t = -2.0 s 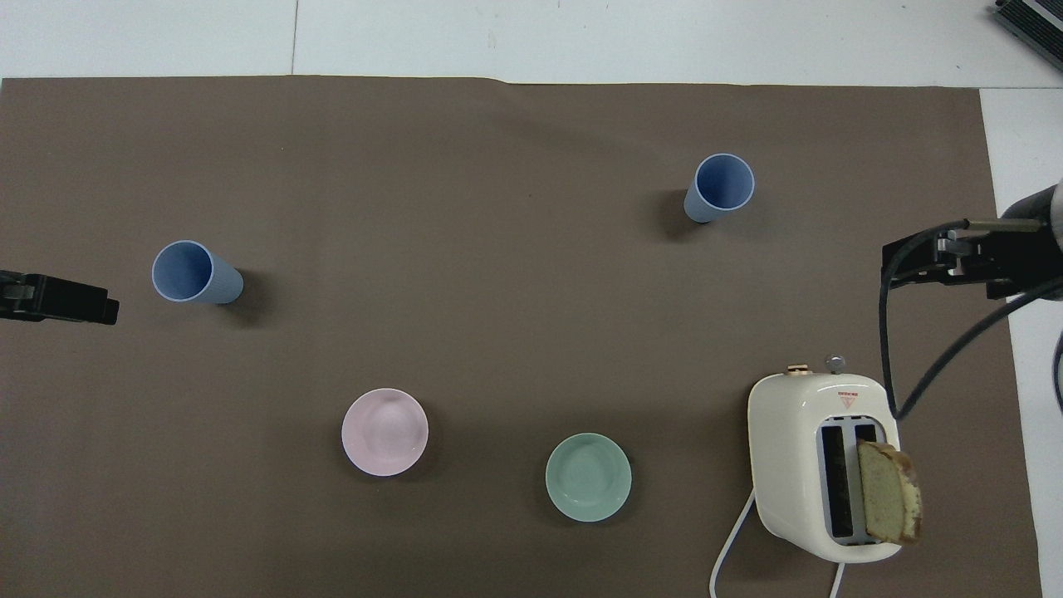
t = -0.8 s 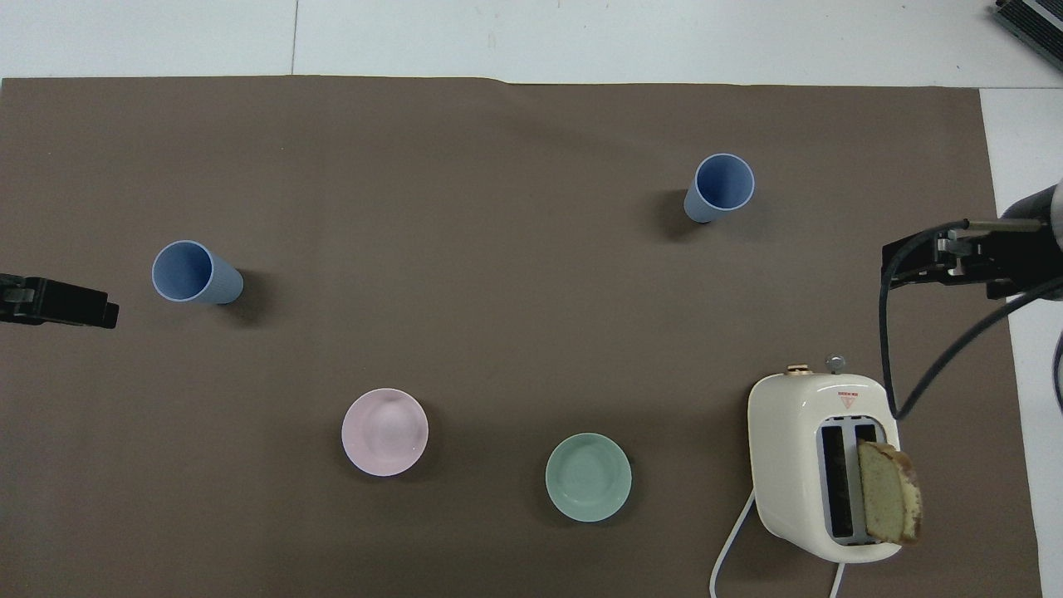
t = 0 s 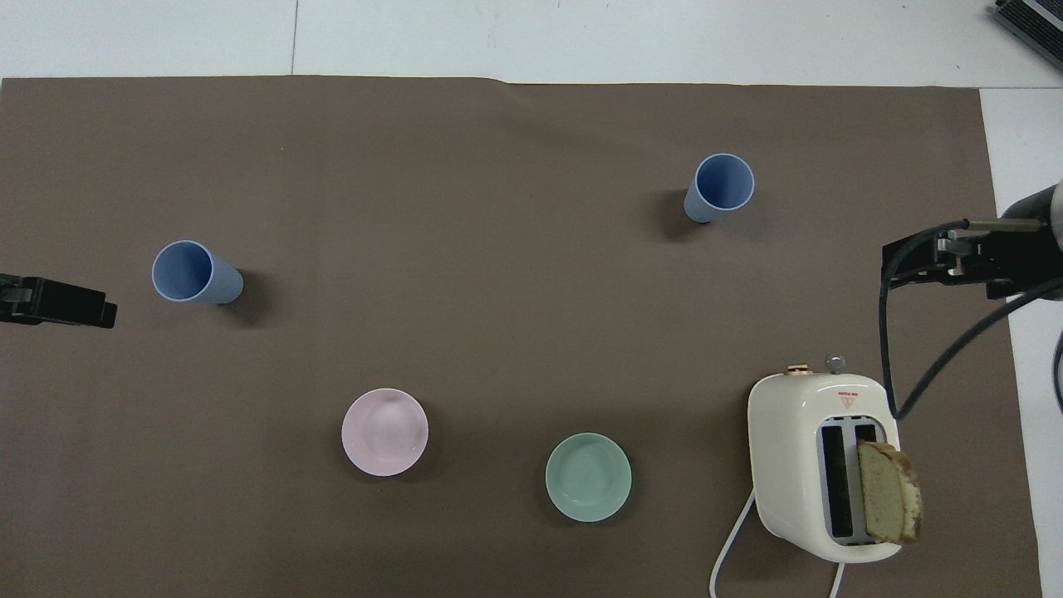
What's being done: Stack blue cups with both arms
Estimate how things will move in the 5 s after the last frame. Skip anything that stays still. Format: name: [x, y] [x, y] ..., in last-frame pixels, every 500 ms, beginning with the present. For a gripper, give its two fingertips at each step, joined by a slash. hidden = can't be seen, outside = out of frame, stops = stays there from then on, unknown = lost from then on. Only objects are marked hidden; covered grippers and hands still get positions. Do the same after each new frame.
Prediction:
blue cup: [196, 272] [196, 272] [196, 272] [196, 272] [196, 272] [196, 272] [196, 272] [196, 272] [196, 272] [193, 255] [229, 213]
robot's left gripper: [113, 316]/[21, 311] [107, 316]/[16, 311] [104, 315]/[13, 312] [57, 305]/outside [73, 256]/outside [132, 249]/[68, 283] [182, 261]/[126, 293] [190, 266]/[135, 298] [193, 273]/[155, 296] [178, 276]/[176, 277] [180, 230]/[177, 232]

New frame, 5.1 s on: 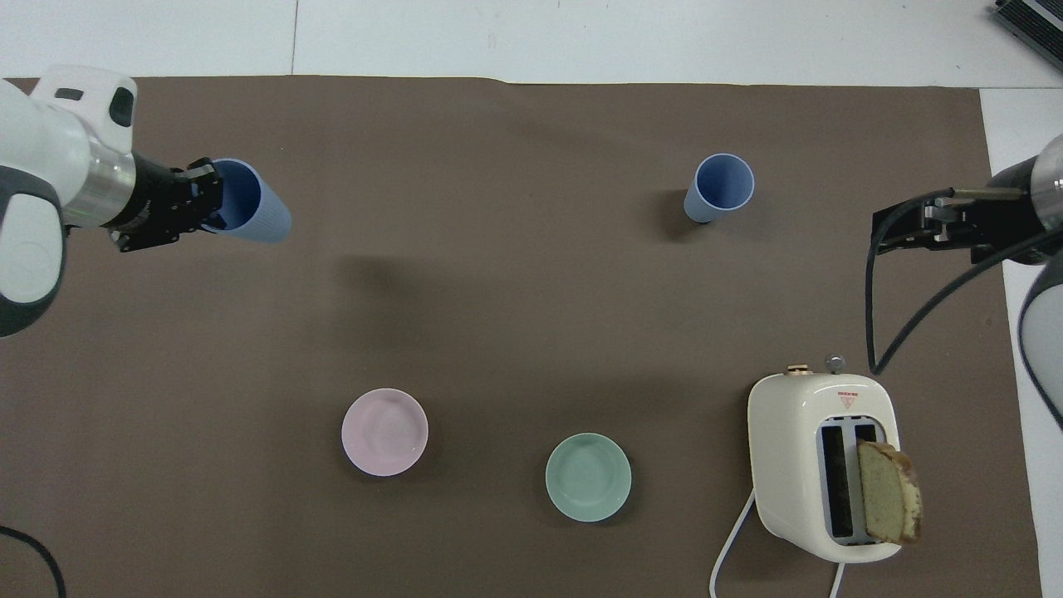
blue cup: [244, 199] [374, 220] [466, 247] [481, 267] stops
blue cup: [719, 188] [719, 188] [719, 188] [719, 188] [719, 188] [719, 188] [727, 187] [738, 183] [740, 176] [626, 208] [496, 261]
robot's left gripper: [214, 223]/[211, 225] [357, 233]/[355, 235] [453, 268]/[450, 271] [468, 285]/[465, 287] [471, 284]/[465, 289] [465, 250]/[421, 283] [403, 220]/[345, 254] [288, 224]/[215, 246] [195, 251]/[115, 255] [145, 281]/[57, 277] [116, 289]/[21, 284]
robot's right gripper: [974, 255]/[880, 247] [927, 221]/[843, 216] [868, 185]/[796, 181] [827, 191]/[762, 188] [790, 194]/[729, 193] [786, 189]/[736, 187] [768, 189]/[757, 189] [777, 172]/[774, 172] [700, 190]/[697, 189] [580, 247]/[576, 247] [528, 268]/[524, 267]

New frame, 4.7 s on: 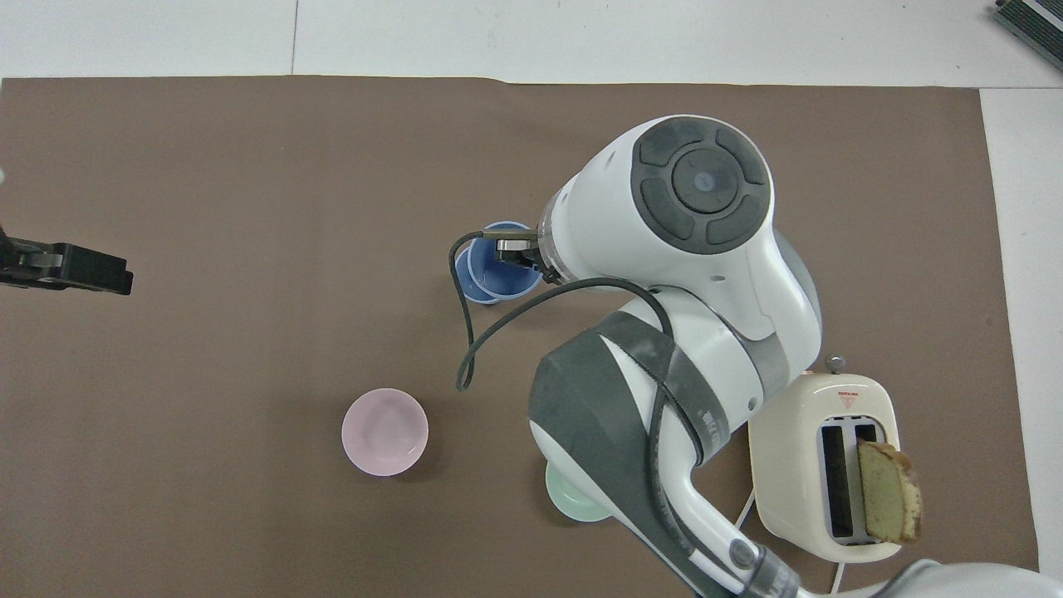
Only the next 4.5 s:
blue cup: [505, 261] [486, 262] [477, 262] [479, 265] stops
robot's left gripper: [129, 283]/[37, 279] [109, 292]/[12, 287] [114, 298]/[17, 292] [108, 310]/[12, 306] stops
robot's right gripper: [549, 261]/[546, 261] [514, 265]/[511, 265] [515, 256]/[511, 255] [519, 266]/[516, 266] [520, 269]/[517, 269] [531, 265]/[510, 263] [635, 240]/[563, 229] [831, 257]/[740, 245] [881, 272]/[783, 261] [912, 273]/[812, 264]

